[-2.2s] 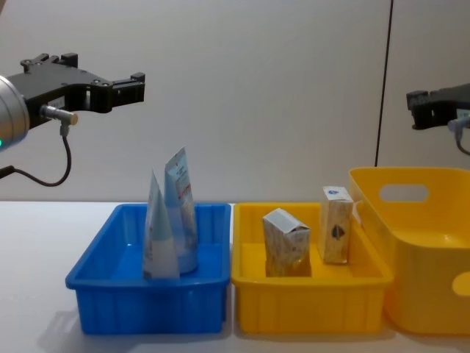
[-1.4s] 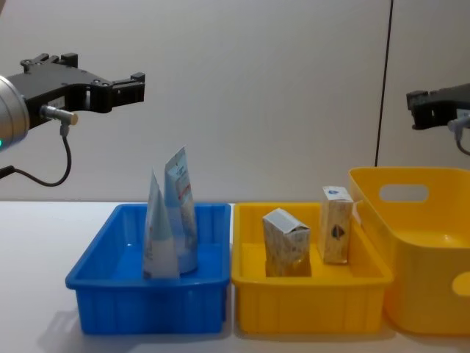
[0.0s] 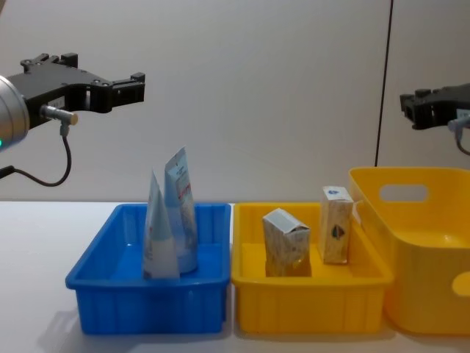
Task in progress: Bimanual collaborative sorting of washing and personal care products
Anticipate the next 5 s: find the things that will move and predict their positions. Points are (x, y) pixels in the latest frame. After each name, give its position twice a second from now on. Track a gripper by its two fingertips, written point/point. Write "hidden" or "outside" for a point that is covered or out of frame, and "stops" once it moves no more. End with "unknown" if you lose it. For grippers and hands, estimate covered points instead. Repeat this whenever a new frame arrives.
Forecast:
right gripper: (404, 104)/(421, 98) (390, 109)/(431, 94) (377, 112)/(432, 96) (353, 117)/(411, 104) (320, 135)/(375, 122) (299, 163)/(351, 148) (287, 186)/(335, 170) (275, 209)/(319, 191) (270, 225)/(311, 207) (271, 233)/(309, 216) (272, 233)/(304, 219)

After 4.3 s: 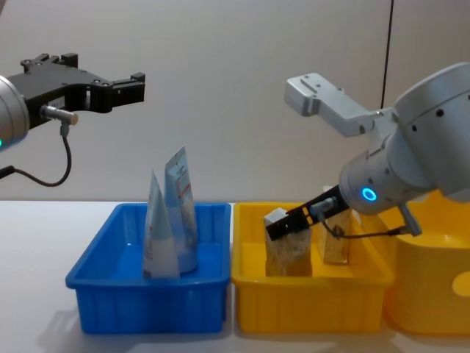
white and yellow carton: (288, 249) (289, 248) (289, 247) (290, 246) (290, 246) (291, 246) (293, 244) (294, 237) (290, 209) (296, 144) (350, 86)
right gripper: (270, 232)/(311, 215) (271, 233)/(306, 217) (272, 233)/(301, 220) (273, 234)/(296, 223) (273, 234)/(296, 223) (274, 233)/(297, 222) (276, 232)/(299, 221) (278, 223)/(301, 213) (275, 192)/(299, 182) (285, 126)/(309, 118) (340, 69)/(363, 61)

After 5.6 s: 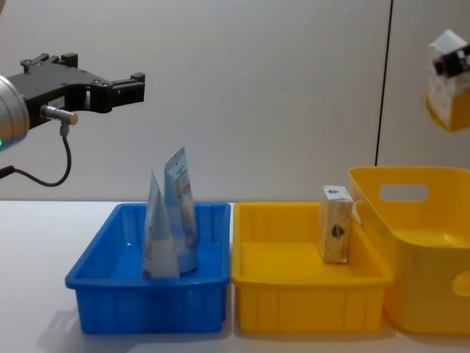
white and yellow carton: (452, 82) (460, 99) (455, 110) (433, 225) (429, 254) stops
left gripper: (140, 87)/(70, 63) (140, 87)/(70, 63) (140, 87)/(70, 63) (140, 87)/(70, 63) (142, 92)/(73, 68) (152, 111)/(83, 94) (160, 137)/(90, 123) (167, 163)/(98, 147) (176, 184)/(107, 164) (184, 192)/(117, 169) (196, 201)/(132, 177)
right gripper: (437, 67)/(459, 59) (448, 83)/(469, 76) (443, 93)/(464, 85) (431, 99)/(467, 87) (425, 102)/(468, 88) stops

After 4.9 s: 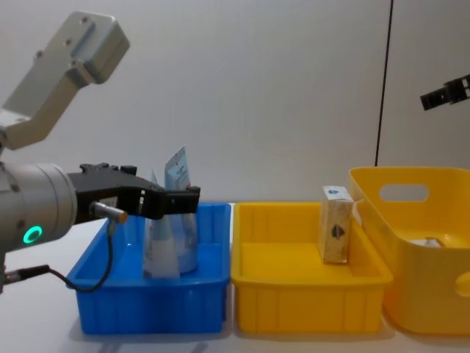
left gripper: (195, 199)/(131, 176) (201, 210)/(137, 184) (203, 219)/(140, 191) (201, 222)/(140, 194) (198, 223)/(140, 197) (194, 225)/(143, 202) (190, 227)/(146, 207) (182, 223)/(159, 213) (177, 221)/(166, 216) stops

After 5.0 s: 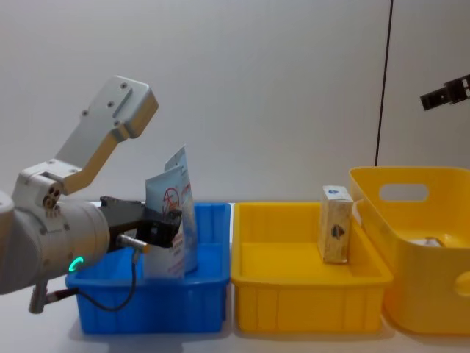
white and light blue tube: (164, 236) (167, 182) (186, 115) (204, 48) (217, 6) (225, 3) (230, 2) (232, 3) (232, 4) stops
left gripper: (176, 221)/(166, 216) (182, 157)/(171, 153) outside outside outside outside outside outside outside outside outside
right gripper: (424, 102)/(469, 88) (424, 102)/(469, 88) (418, 99)/(463, 83) (411, 97)/(458, 78) (398, 93)/(446, 73) (375, 88)/(424, 64) (341, 82)/(389, 55) (292, 71)/(339, 41) (257, 60)/(302, 30) (238, 53)/(282, 24) (225, 41)/(270, 14)

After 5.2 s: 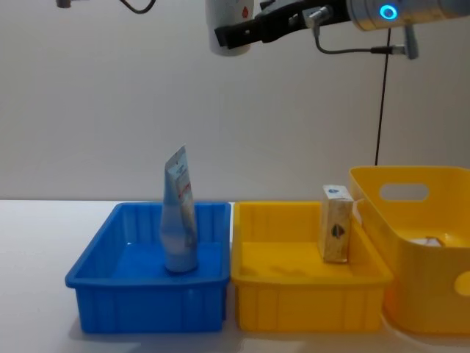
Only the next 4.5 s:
white and light blue tube: (229, 7) (227, 6) (226, 5) (225, 5) (225, 5) (227, 5) (247, 3) (312, 3) (371, 15) (397, 29)
right gripper: (220, 37)/(264, 10) (208, 33)/(247, 8) (206, 29)/(235, 12) (206, 28)/(232, 12) (206, 28)/(232, 12) (209, 27)/(234, 11) (230, 19)/(255, 6) (295, 18)/(318, 7) (354, 49)/(377, 36) (380, 74)/(402, 63)

